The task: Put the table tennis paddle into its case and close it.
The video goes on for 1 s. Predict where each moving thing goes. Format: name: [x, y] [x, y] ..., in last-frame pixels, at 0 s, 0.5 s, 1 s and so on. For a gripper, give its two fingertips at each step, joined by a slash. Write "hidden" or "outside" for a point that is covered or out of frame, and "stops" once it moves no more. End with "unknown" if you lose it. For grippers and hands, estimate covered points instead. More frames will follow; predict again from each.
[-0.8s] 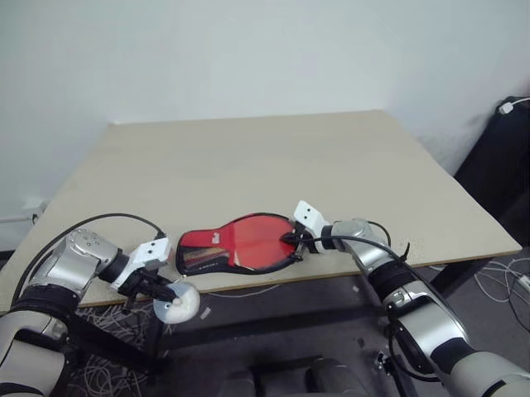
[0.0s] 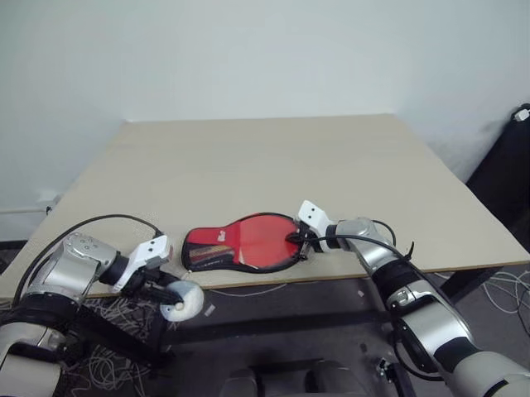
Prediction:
round blue-white plush zipper charm: [181, 301] [186, 311] [200, 309]
left gripper: [181, 301]/[180, 281] [222, 255]/[234, 237] [219, 207]/[235, 177]
right gripper: [303, 258]/[285, 238] [304, 251]/[290, 228] [313, 232]/[306, 208]

